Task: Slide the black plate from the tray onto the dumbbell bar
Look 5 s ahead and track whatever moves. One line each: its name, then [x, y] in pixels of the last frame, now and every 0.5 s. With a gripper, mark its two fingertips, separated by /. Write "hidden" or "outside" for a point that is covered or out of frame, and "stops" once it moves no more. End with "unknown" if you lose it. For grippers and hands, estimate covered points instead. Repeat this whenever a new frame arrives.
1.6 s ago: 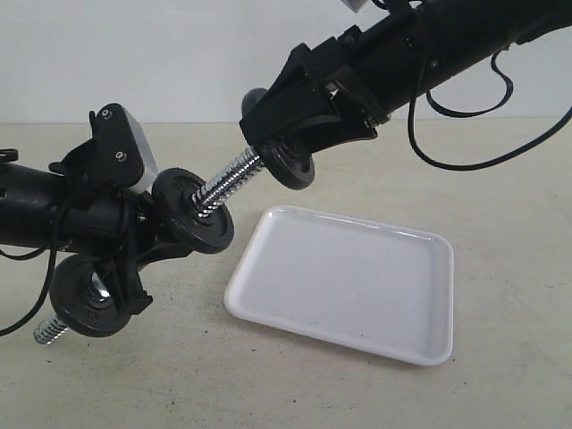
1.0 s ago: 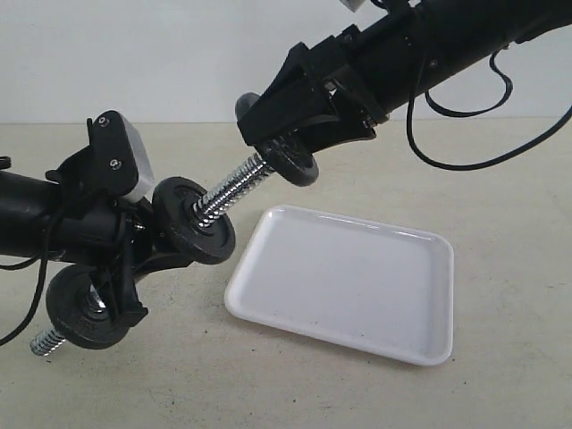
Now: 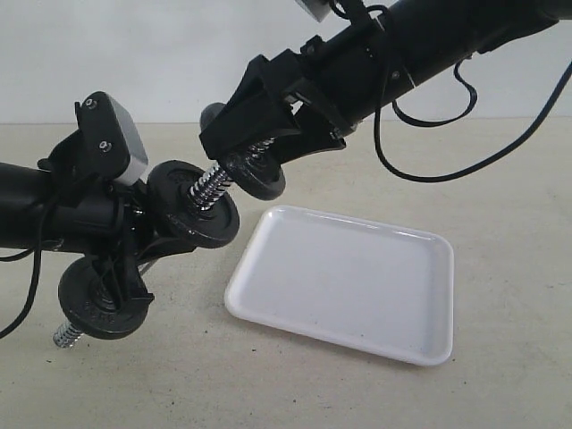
black weight plate: [242, 151] [248, 172] [254, 192] [260, 213] [231, 210] [201, 204] [185, 191] [204, 182] [222, 195] [222, 198] [232, 197]
chrome dumbbell bar with plates: [155, 245] [152, 259] [149, 272] [147, 286] [151, 273] [136, 276] [140, 274] [164, 258] [178, 254] [175, 254] [185, 252]
robot's left gripper: [189, 213]/[197, 233] [189, 213]/[198, 234] [199, 229]/[208, 248] [194, 251]/[201, 271] [193, 239]/[201, 257] [173, 231]/[186, 245] [162, 228]/[179, 232] [198, 214]/[214, 216] [213, 215]/[228, 216] [207, 220]/[222, 221] [213, 200]/[239, 201]
robot's right gripper: [208, 146]/[258, 157] [211, 146]/[261, 157] [236, 171]/[285, 166] [217, 226]/[269, 223] [174, 137]/[226, 139] [232, 66]/[286, 76] [231, 65]/[286, 76] [229, 61]/[285, 77] [218, 64]/[277, 80] stops

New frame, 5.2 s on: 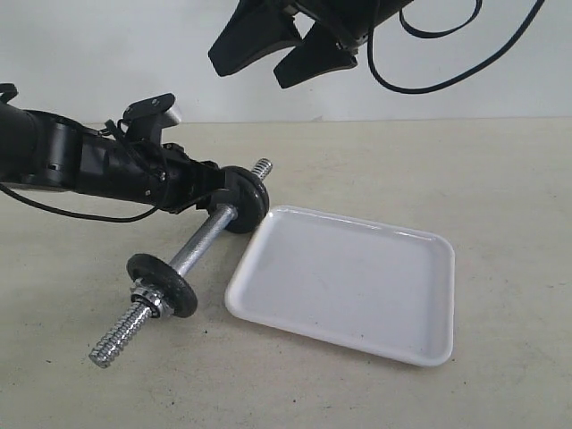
robot's left gripper: [216, 196]/[242, 196] [221, 195]/[247, 195] [203, 131]/[230, 138] [168, 2]/[172, 4] outside outside stops
robot's right gripper: [217, 64]/[275, 80] [217, 64]/[275, 80] [218, 58]/[276, 72] outside outside outside outside [529, 169]/[529, 169] outside outside outside

